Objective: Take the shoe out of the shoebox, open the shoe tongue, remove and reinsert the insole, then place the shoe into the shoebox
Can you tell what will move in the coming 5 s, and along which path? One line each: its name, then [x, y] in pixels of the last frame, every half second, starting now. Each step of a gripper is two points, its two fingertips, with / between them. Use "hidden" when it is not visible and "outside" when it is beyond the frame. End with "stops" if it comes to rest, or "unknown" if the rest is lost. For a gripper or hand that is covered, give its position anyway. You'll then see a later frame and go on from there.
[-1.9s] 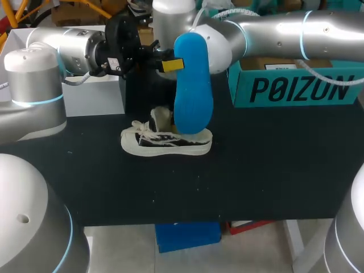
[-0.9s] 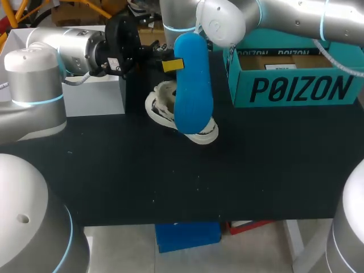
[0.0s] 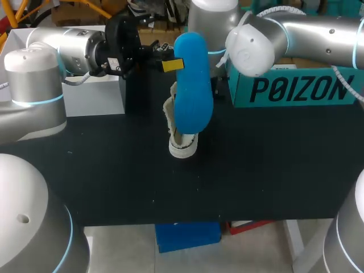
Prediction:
black and white canvas sneaker: [184, 120] [184, 125] [184, 131] [184, 134] stops
robot's right gripper: [195, 123]/[196, 123] [196, 129]/[196, 129] [192, 135]/[199, 135] [187, 130]/[213, 128] [197, 117]/[224, 120] [204, 103]/[228, 110] [207, 99]/[227, 111] [207, 96]/[224, 110] [210, 90]/[221, 108] [213, 86]/[218, 105] [215, 85]/[216, 104]

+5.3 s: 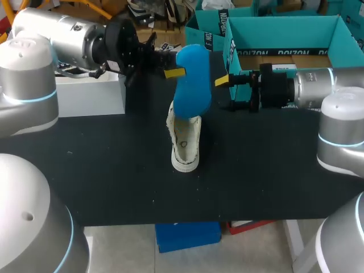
white insole with blue underside: [192, 82] [193, 90] [194, 97] [195, 95] [192, 103] [185, 117] [184, 119] [188, 114] [191, 108] stops
robot's left gripper: [185, 69]/[185, 70] [187, 93]/[186, 94] [190, 104]/[190, 105] [192, 101]/[191, 102] [192, 108]/[191, 109] [177, 137]/[177, 138] [180, 141]/[180, 141] [185, 136]/[185, 137] [188, 128]/[187, 129] stops
robot's right gripper: [215, 84]/[216, 104] [215, 84]/[216, 104] [215, 84]/[216, 104] [215, 84]/[216, 104] [215, 84]/[216, 104] [215, 84]/[216, 104] [215, 84]/[216, 104] [215, 84]/[216, 104] [215, 84]/[216, 104] [214, 85]/[216, 104] [205, 88]/[206, 106]

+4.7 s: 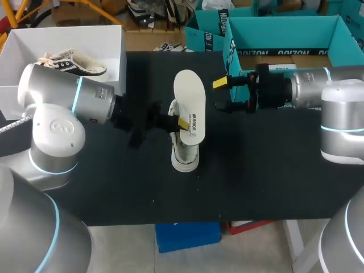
robot's left gripper: [188, 128]/[187, 129] [188, 128]/[187, 129] [188, 128]/[187, 129] [188, 128]/[187, 129] [187, 128]/[187, 128] [186, 117]/[176, 129] [194, 103]/[170, 118] [209, 103]/[178, 113] [214, 99]/[181, 106] [216, 98]/[183, 104] [209, 83]/[177, 89]
robot's right gripper: [212, 87]/[213, 105] [200, 86]/[202, 104] [189, 90]/[192, 108] [188, 98]/[189, 103] stops

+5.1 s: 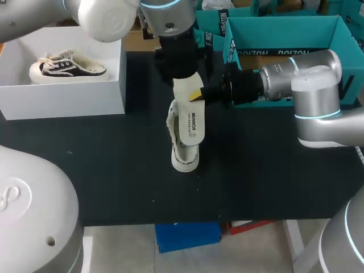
robot's left gripper: [208, 79]/[176, 85] [206, 67]/[175, 73] [200, 59]/[171, 65] [201, 59]/[171, 65] [204, 73]/[174, 77] [206, 89]/[174, 94] [209, 103]/[176, 107] [207, 108]/[174, 114] [194, 101]/[166, 113] [182, 99]/[161, 116] [177, 97]/[168, 116]

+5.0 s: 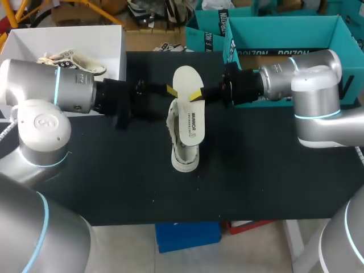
white insole with blue underside: [189, 105] [189, 105] [189, 105] [189, 105] [189, 105] [189, 105] [189, 105] [191, 110] [188, 126] [185, 141] [182, 152]
robot's left gripper: [177, 97]/[168, 116] [179, 96]/[176, 116] [176, 93]/[175, 114] [178, 89]/[181, 110] [182, 86]/[184, 106] [184, 91]/[185, 100] [185, 96]/[185, 97] [186, 101]/[186, 102] [186, 114]/[185, 115] [181, 130]/[180, 132] [178, 143]/[178, 144]
robot's right gripper: [188, 100]/[188, 101] [188, 100]/[188, 101] [188, 100]/[188, 101] [188, 100]/[188, 101] [188, 100]/[188, 101] [188, 100]/[188, 101] [188, 100]/[189, 100] [191, 95]/[194, 105] [202, 97]/[211, 115] [213, 107]/[226, 125] [221, 118]/[235, 136]

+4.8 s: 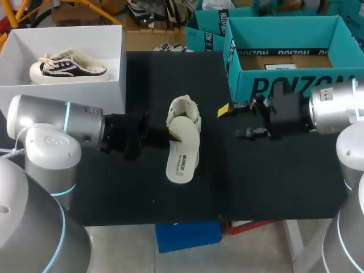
white insole with blue underside: [183, 150] [179, 156] [178, 157] [180, 155] [180, 152] [179, 149] [181, 146] [181, 143] [182, 141] stops
robot's left gripper: [180, 139]/[179, 141] [177, 147]/[176, 148] [176, 147]/[176, 149] [180, 147]/[179, 149] [180, 145]/[179, 147] [178, 142]/[177, 143] [181, 139]/[180, 140] [180, 135]/[180, 136] [181, 135]/[180, 136] [185, 131]/[181, 135] [190, 129]/[184, 137]

